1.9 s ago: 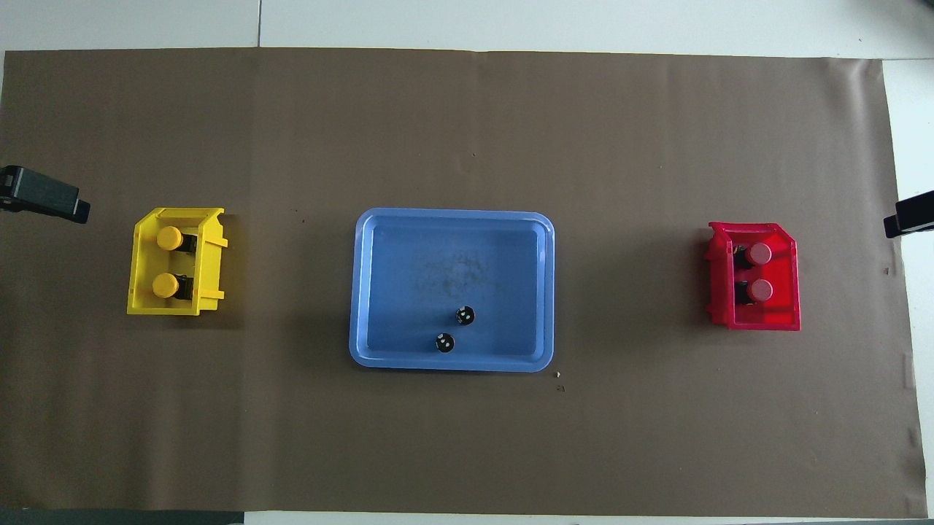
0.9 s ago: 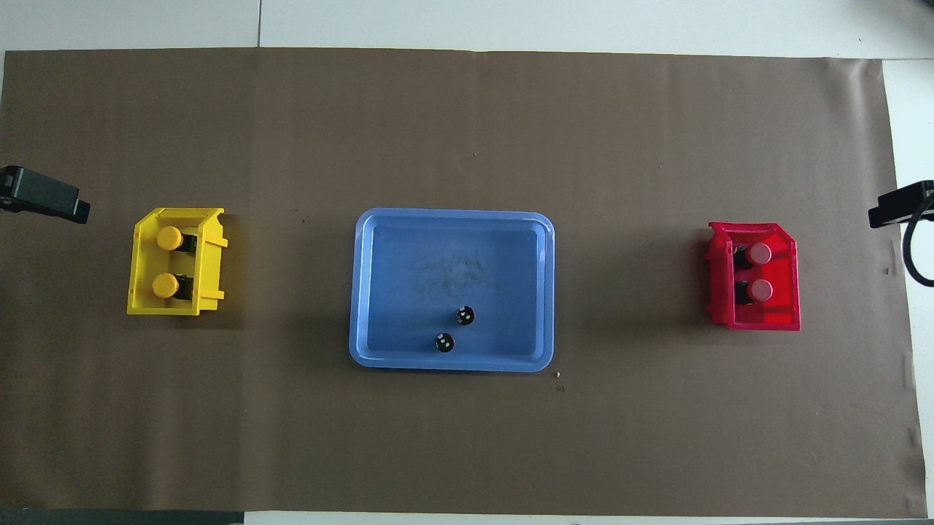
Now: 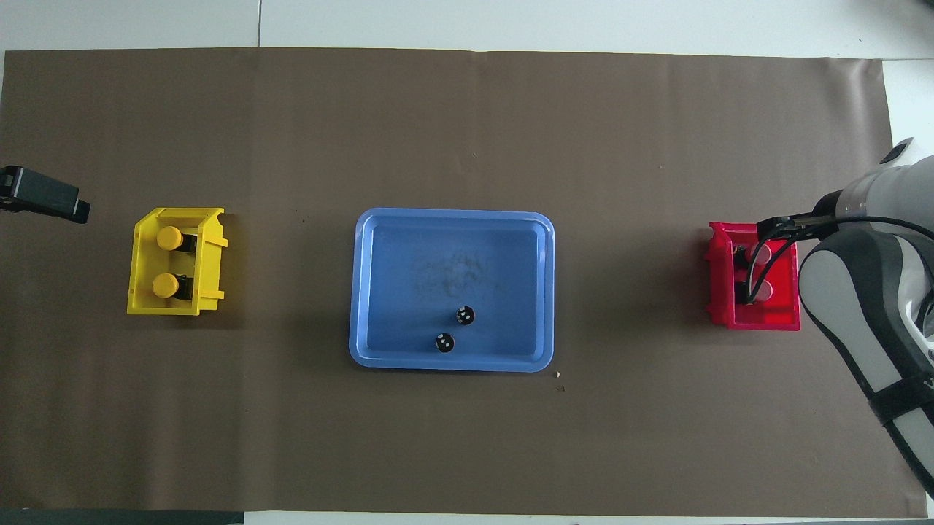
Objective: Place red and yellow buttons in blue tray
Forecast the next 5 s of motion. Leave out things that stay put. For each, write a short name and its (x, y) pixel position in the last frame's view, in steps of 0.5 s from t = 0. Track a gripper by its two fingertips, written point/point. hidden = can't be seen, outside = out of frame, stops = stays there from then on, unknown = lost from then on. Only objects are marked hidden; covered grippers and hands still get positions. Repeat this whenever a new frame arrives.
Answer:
red push button: (754, 255) (754, 255) (754, 255) (754, 255) (757, 255) (725, 247) (633, 229) (562, 214) hidden hidden hidden
robot's left gripper: (78, 212)/outside (78, 212)/outside (78, 212)/outside (71, 211)/outside (57, 217)/outside (48, 221)/outside (64, 225)/outside (153, 239)/(102, 240) (178, 233)/(136, 234) stops
robot's right gripper: (805, 230)/(763, 233) (794, 236)/(753, 239) (786, 243)/(746, 246) (779, 249)/(742, 252) (761, 250)/(737, 253) (806, 235)/(780, 241) (742, 206)/(712, 211) (564, 222)/(537, 220) (498, 237)/(474, 234) (487, 246)/(463, 244) (501, 244)/(456, 238)

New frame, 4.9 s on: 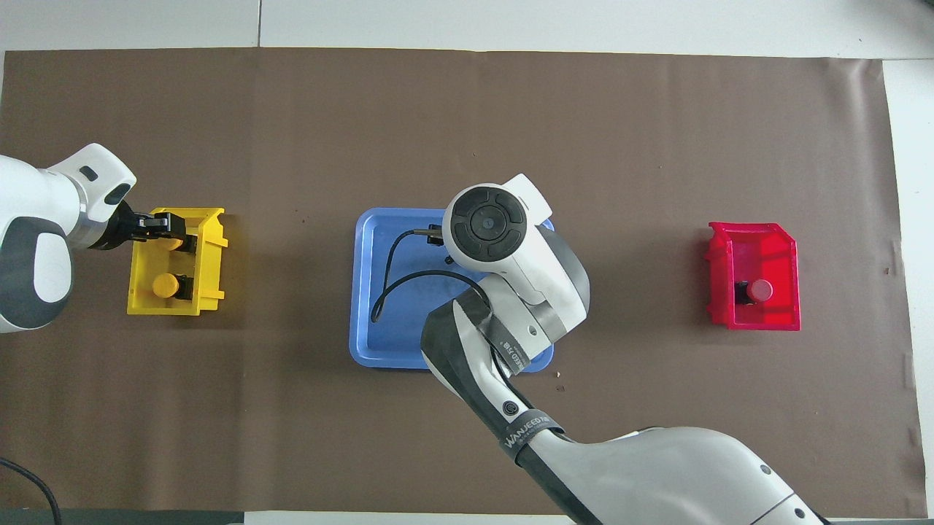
red push button: (754, 292) hidden (754, 292) (754, 292) (754, 292) (754, 292) (754, 292) (754, 292) (783, 255) (608, 219) (543, 225)
yellow push button: (177, 239) (177, 239) (146, 207) (351, 247) (413, 268) hidden (428, 270) stops
robot's left gripper: (175, 231)/(138, 233) (178, 238)/(149, 240) (138, 201)/(110, 203) (343, 239)/(317, 244) (415, 269)/(391, 275) (430, 270)/(408, 276) (435, 260)/(393, 272) (346, 217)/(286, 230) (153, 212)/(79, 210) (123, 228)/(54, 223) (157, 258)/(108, 257)
robot's right gripper: (497, 247)/(457, 242) (684, 186)/(619, 181) (793, 246)/(743, 249) (787, 276)/(744, 280) (784, 273)/(746, 277) (779, 271)/(741, 275) (780, 279)/(742, 283) (769, 285)/(743, 288) (807, 250)/(781, 255) (612, 199)/(584, 198) (554, 213)/(530, 211)

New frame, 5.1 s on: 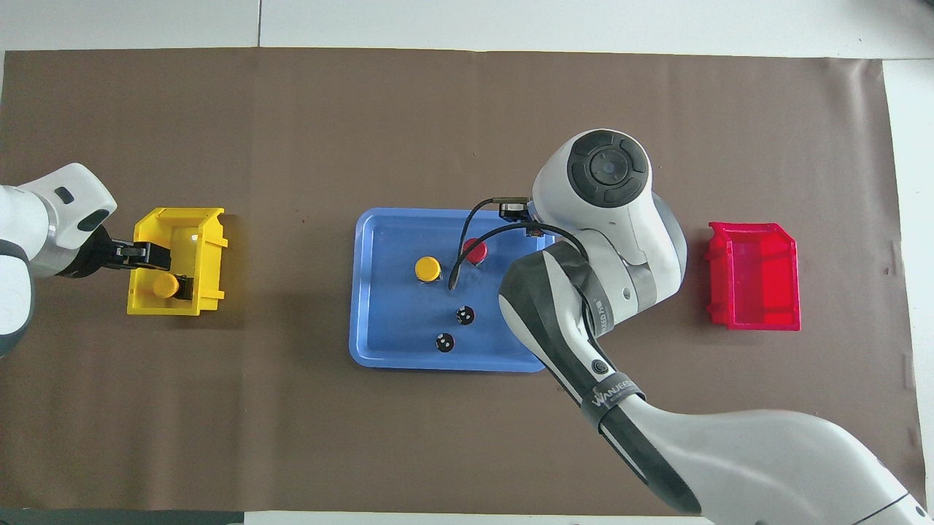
red push button: (539, 227) hidden hidden (531, 249) stops
yellow push button: (172, 286) (172, 286) (172, 286) (172, 286) (160, 245) (285, 243) (363, 267) (375, 274) stops
robot's left gripper: (160, 261)/(113, 260) (177, 275)/(135, 274) (172, 279)/(134, 279) (177, 286)/(141, 286) (156, 248)/(130, 248) (283, 217)/(255, 222) (373, 268)/(349, 271) (378, 270)/(354, 273) (388, 268)/(336, 275) (327, 220)/(261, 227) (167, 214)/(91, 217)
robot's right gripper: (550, 219)/(526, 217) (542, 239)/(518, 237) (545, 246)/(520, 244) (618, 204)/(558, 192) (907, 204)/(829, 191) outside/(875, 232) outside/(879, 239) stops

